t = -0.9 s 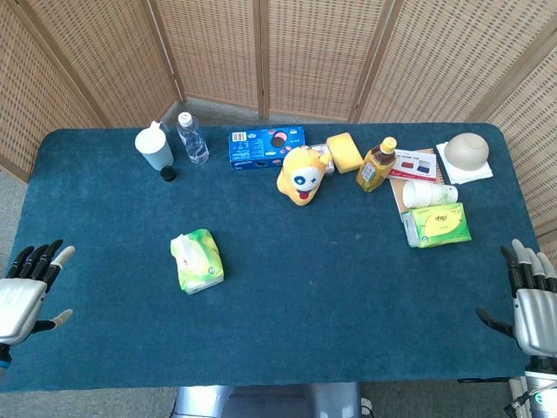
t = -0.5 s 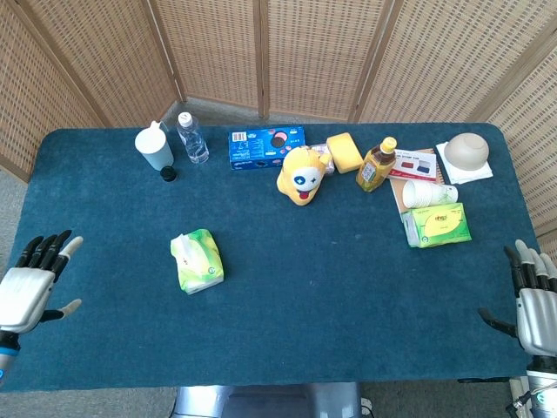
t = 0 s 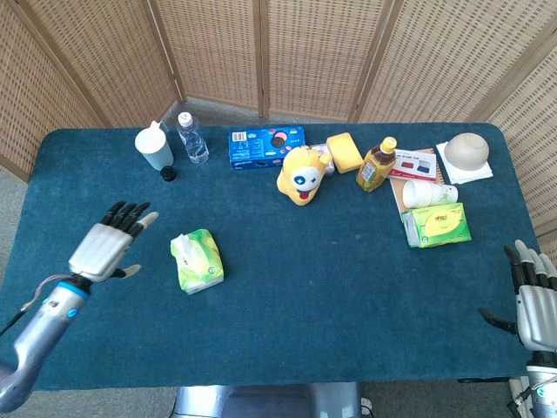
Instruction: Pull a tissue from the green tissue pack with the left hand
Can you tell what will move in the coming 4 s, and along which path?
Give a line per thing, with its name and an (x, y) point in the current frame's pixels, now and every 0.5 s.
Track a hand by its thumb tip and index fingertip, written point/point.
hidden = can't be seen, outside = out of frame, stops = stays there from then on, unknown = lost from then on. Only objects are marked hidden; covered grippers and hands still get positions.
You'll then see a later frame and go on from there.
white tissue: (187, 250) (187, 250) (187, 250) (191, 251) (190, 250) (181, 242) (176, 290) (158, 323) (144, 332)
left robot hand: (139, 266)/(158, 214) (174, 256)/(195, 214) (182, 253)/(200, 220) (185, 257)/(195, 241) (182, 258)/(188, 250) (163, 254)/(167, 245) (144, 299)/(154, 284) (120, 332)/(136, 310) (104, 343)/(139, 294)
right robot hand: (480, 309)/(506, 247) (485, 308)/(511, 246) (483, 309)/(510, 246) (481, 311)/(508, 248) (480, 312)/(506, 248) (478, 312)/(502, 250) (476, 313)/(498, 250) (472, 314)/(493, 252) (472, 314)/(492, 252)

